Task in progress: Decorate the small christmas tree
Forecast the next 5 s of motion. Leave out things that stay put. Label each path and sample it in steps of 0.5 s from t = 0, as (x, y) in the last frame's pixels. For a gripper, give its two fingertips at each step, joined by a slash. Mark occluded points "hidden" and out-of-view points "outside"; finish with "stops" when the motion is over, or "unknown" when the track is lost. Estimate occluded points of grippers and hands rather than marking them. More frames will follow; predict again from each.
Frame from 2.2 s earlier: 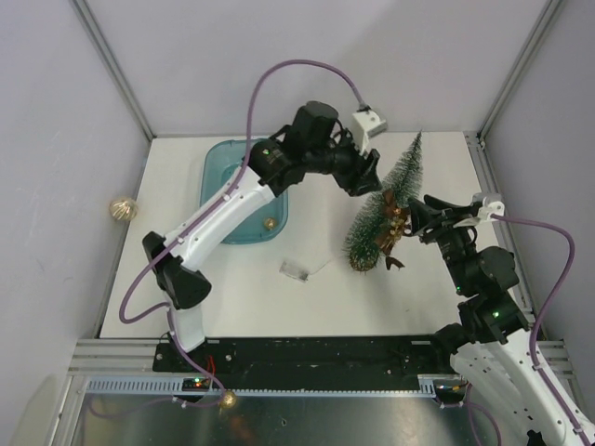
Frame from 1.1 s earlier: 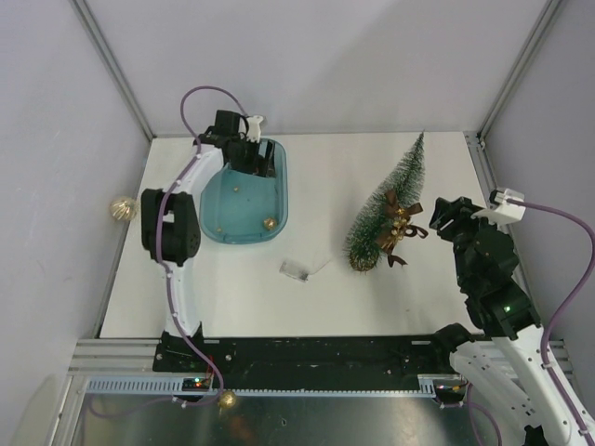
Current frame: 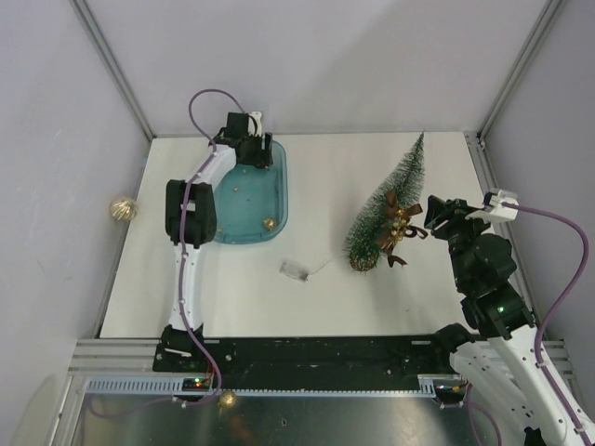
dark brown bauble: (260, 162) (264, 162) (266, 164) (315, 160) (334, 173) (353, 186) (364, 185) (367, 186) (366, 186) (363, 194) (361, 192)
robot's left gripper: (252, 162)/(271, 163) (259, 161)/(267, 162) (261, 164)/(269, 165) (309, 158)/(315, 160) (334, 181)/(340, 182) (349, 185)/(354, 187) (359, 183)/(364, 185) (361, 185)/(367, 187) (361, 185)/(367, 187) (358, 192)/(364, 194) (355, 192)/(361, 193)
robot's right gripper: (432, 196)/(447, 200) (432, 196)/(446, 199) (432, 196)/(446, 199) (431, 196)/(445, 200) (428, 198)/(442, 201) (425, 199)/(439, 202) stops

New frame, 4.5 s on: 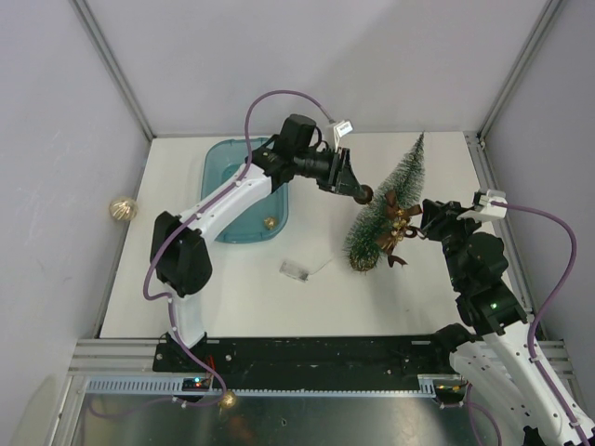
dark brown bauble: (363, 194) (361, 191) (363, 182) (365, 181) (368, 182) (373, 186) (373, 189) (368, 193) (363, 193) (357, 191) (355, 193)
robot's left gripper: (358, 193)/(364, 195) (355, 189)/(361, 191) (357, 182)/(363, 183) (359, 182)/(365, 183) (358, 179)/(365, 180) (364, 182)/(372, 183) (366, 185)/(374, 186) (361, 190)/(369, 191) (359, 193)/(367, 194) (350, 187)/(358, 187) (350, 192)/(357, 193)

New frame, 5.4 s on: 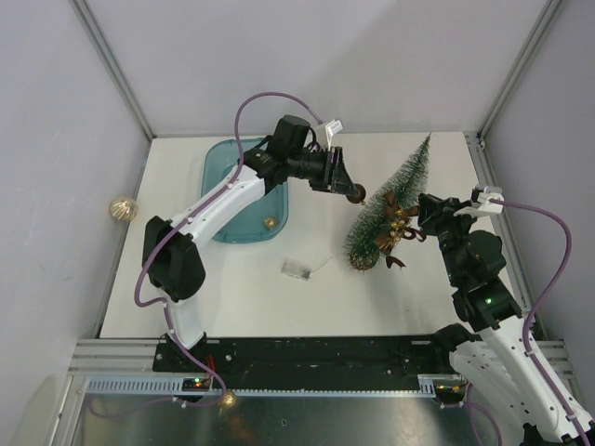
dark brown bauble: (355, 193) (362, 194) (363, 201) (358, 205) (355, 208) (350, 212) (305, 223) (328, 238) (336, 246) stops
robot's left gripper: (350, 192)/(357, 193) (356, 193)/(363, 195) (357, 199)/(364, 201) (353, 204)/(361, 206) (351, 205)/(364, 209) (342, 204)/(360, 209) (331, 192)/(351, 196) (266, 177)/(290, 178) (246, 211)/(266, 217) (253, 217)/(272, 222) (265, 222)/(283, 226)

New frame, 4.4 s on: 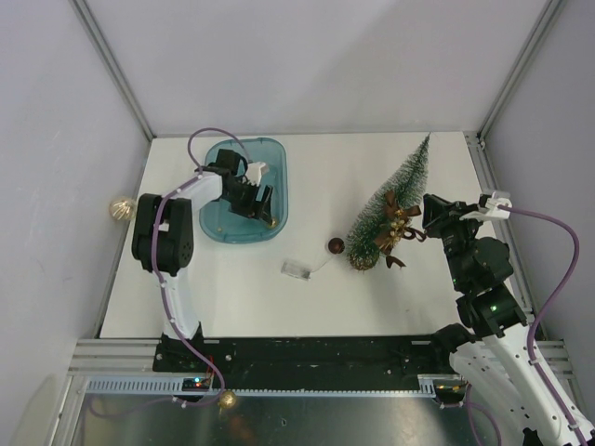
small gold bauble: (270, 223) (271, 223) (272, 223) (306, 205) (339, 202) (326, 291) (327, 329) stops
robot's left gripper: (252, 217)/(271, 222) (264, 220)/(282, 224) (270, 224)/(278, 226) (279, 182)/(286, 185) (339, 202)/(345, 206) (344, 202)/(350, 207) (313, 246)/(319, 253) (339, 300)/(337, 316) (334, 319)/(333, 335) (330, 327)/(330, 341) (329, 325)/(330, 335)

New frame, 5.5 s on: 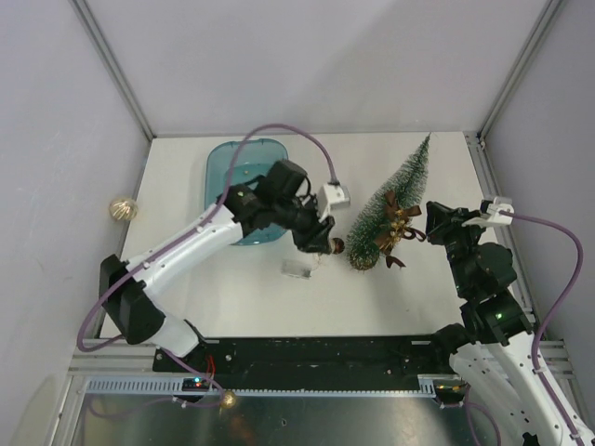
small gold bauble: (317, 248) (329, 193) (346, 174) (365, 167) (374, 172) (375, 180) (372, 184) (373, 187) (371, 177) stops
robot's left gripper: (329, 242)/(332, 252) (330, 190)/(335, 194) (346, 170)/(352, 171) (365, 164)/(371, 165) (375, 171)/(380, 172) (375, 180)/(380, 180) (372, 183)/(377, 183) (375, 187)/(379, 188) (372, 175)/(377, 175) (367, 172)/(371, 173) (369, 171)/(372, 172)
robot's right gripper: (430, 201)/(433, 202) (427, 200)/(431, 201) (424, 199)/(427, 200) (418, 200)/(422, 200) (416, 199)/(419, 200) (417, 199)/(420, 199) (418, 199)/(421, 199) (419, 198)/(422, 199) (419, 197)/(423, 197) (407, 188)/(426, 189) (398, 178)/(413, 178)

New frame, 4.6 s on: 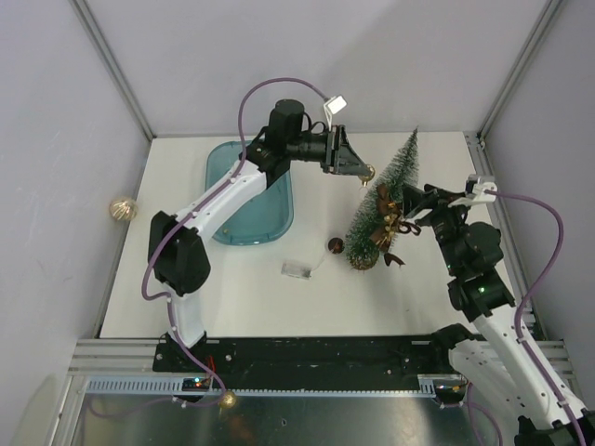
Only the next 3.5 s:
small gold bauble: (366, 173) (370, 175) (372, 176) (364, 181) (363, 192) (334, 208) (297, 312) (271, 350)
robot's left gripper: (367, 172)/(371, 173) (371, 174)/(374, 174) (371, 174)/(374, 174) (364, 180)/(367, 180) (366, 192)/(369, 192) (363, 197)/(370, 196) (358, 197)/(367, 196) (308, 183)/(327, 191)
robot's right gripper: (405, 184)/(425, 184) (399, 177)/(407, 176) (396, 183)/(396, 183) (395, 187)/(395, 187) (391, 190)/(391, 190) (390, 190)/(390, 190) (392, 191)/(392, 191) (403, 194)/(423, 191)

